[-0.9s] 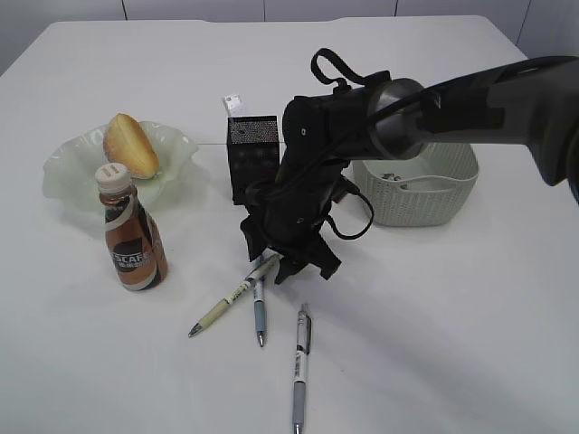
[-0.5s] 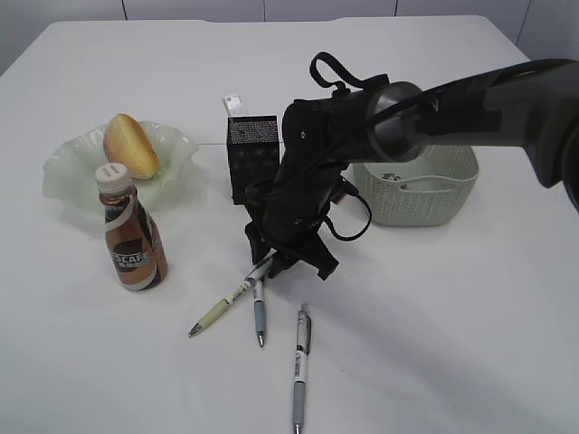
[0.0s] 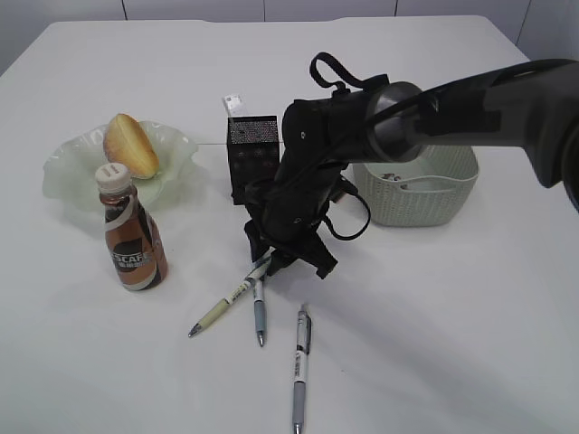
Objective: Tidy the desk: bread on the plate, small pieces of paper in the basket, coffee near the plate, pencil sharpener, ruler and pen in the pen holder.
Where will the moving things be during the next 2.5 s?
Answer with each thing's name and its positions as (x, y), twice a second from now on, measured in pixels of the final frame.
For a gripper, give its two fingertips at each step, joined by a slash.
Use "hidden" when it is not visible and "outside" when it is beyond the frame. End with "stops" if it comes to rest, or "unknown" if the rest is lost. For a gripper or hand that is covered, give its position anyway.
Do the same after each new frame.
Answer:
cream and white pen: (233, 296) (228, 294) (221, 286) (270, 195) (294, 107) (304, 52)
robot's right gripper: (260, 258)/(272, 269) (264, 261)/(268, 265) (255, 256)/(259, 260) (289, 168)/(294, 171) (332, 62)/(337, 66) (334, 6)/(339, 9)

